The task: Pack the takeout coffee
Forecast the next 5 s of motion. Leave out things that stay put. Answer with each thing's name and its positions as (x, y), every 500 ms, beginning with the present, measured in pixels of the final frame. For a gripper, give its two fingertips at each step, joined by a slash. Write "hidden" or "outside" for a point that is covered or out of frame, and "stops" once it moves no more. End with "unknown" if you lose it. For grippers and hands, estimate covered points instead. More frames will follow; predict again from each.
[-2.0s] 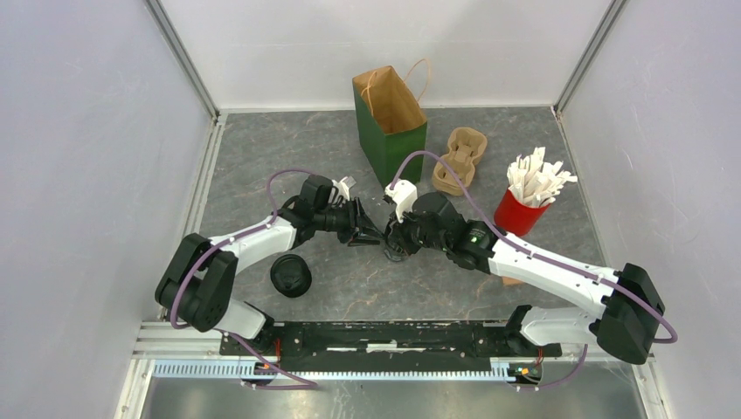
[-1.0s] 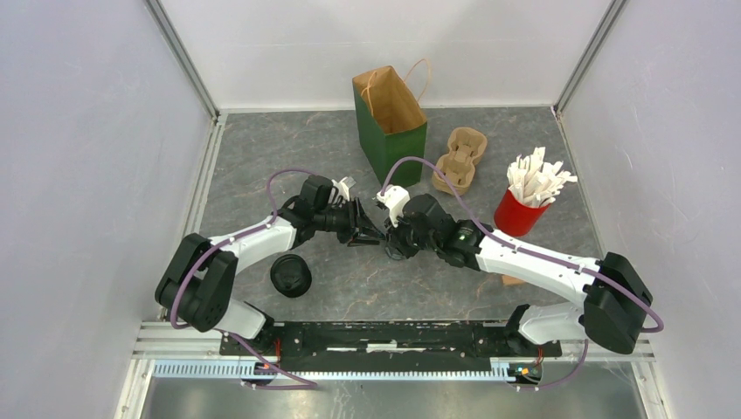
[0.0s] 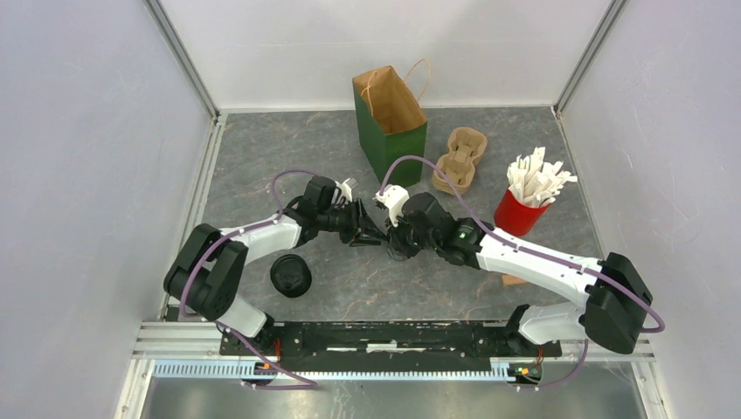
black coffee cup: (401, 238) (383, 223) (340, 192) (323, 185) hidden (322, 189) stops
robot's left gripper: (381, 242)/(386, 239) (374, 233)/(379, 230) (305, 198)/(315, 195) (267, 206)/(277, 202) (268, 210)/(279, 207) (274, 213)/(285, 209) (288, 231)/(303, 227) (297, 257)/(309, 253) (297, 262)/(307, 258) (298, 262)/(306, 260) (303, 261)/(303, 261)
robot's right gripper: (392, 242)/(392, 242) (387, 219)/(388, 218) (331, 177)/(331, 176) (315, 195)/(316, 195) (313, 200)/(314, 199) (305, 195)/(310, 188) (329, 181)/(340, 169) (377, 211)/(398, 189) (389, 215)/(413, 193) (387, 221)/(410, 200) (387, 224)/(410, 202)

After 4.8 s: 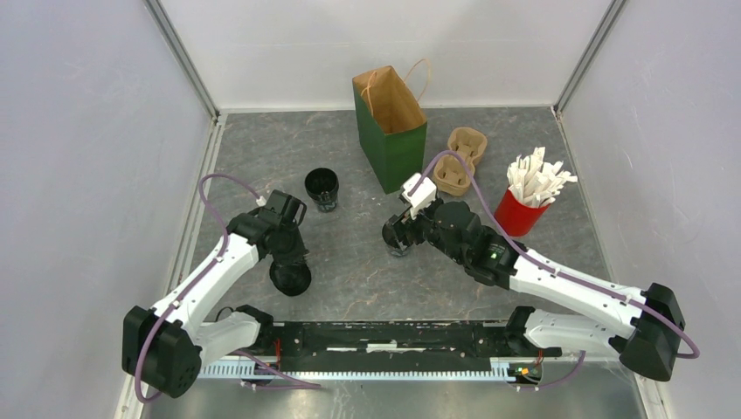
robot's right gripper: (386, 222)/(409, 201) (386, 224)/(409, 202) (385, 225)/(408, 203) (384, 225)/(407, 203) (384, 226)/(407, 203) (384, 227)/(406, 204) (383, 228)/(406, 205) (376, 239)/(397, 217) stops

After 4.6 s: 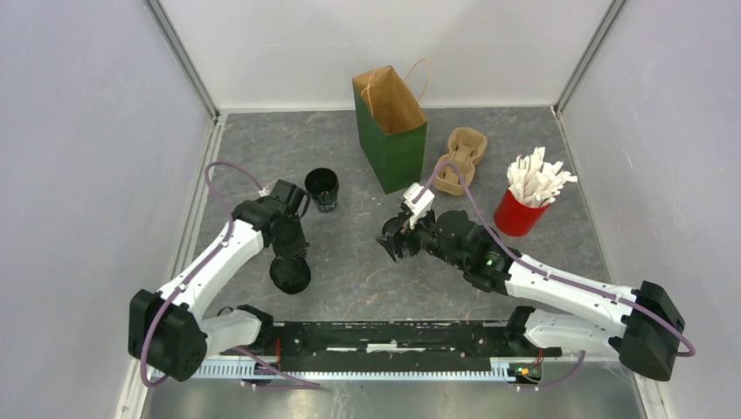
black cup lid: (291, 273) (289, 272) (288, 272) (289, 271) (300, 252) (343, 228) (362, 226) stops
robot's left gripper: (299, 256)/(303, 255) (301, 257)/(301, 257) (300, 256)/(300, 256) (300, 253)/(300, 253) (304, 239)/(304, 239) (344, 218)/(344, 218) (359, 219)/(359, 219) (364, 222)/(364, 222) (365, 222)/(365, 222) (364, 218)/(364, 218) (363, 214)/(363, 214)
robot's right gripper: (376, 237)/(397, 215) (376, 238)/(397, 215) (376, 238)/(397, 215) (376, 239)/(397, 216) (372, 244)/(392, 218) (379, 261)/(392, 225) (377, 253)/(392, 213) (366, 250)/(382, 210) (360, 248)/(377, 209) (363, 245)/(382, 208) (359, 250)/(377, 213)

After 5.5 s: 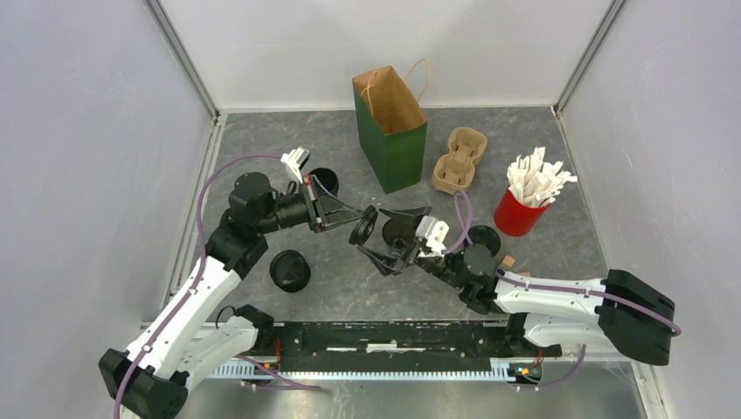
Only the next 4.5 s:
black cup lid: (364, 225) (362, 223) (368, 218) (374, 208) hidden hidden (358, 199) (357, 198) hidden hidden
robot's left gripper: (363, 213)/(363, 213) (362, 212)/(362, 212) (358, 216)/(364, 211) (316, 201)/(341, 198) (290, 217)/(319, 218) (288, 217)/(318, 219) (289, 217)/(318, 219) (327, 218)/(341, 221) (360, 206)/(371, 215) (366, 204)/(374, 215)
robot's right gripper: (358, 246)/(377, 211) (356, 245)/(374, 212) (359, 242)/(376, 212) (370, 218)/(393, 194) (389, 228)/(408, 204) (393, 241)/(408, 215) (392, 240)/(406, 216) (399, 236)/(418, 210) (419, 220)/(445, 193) (427, 217)/(454, 190)

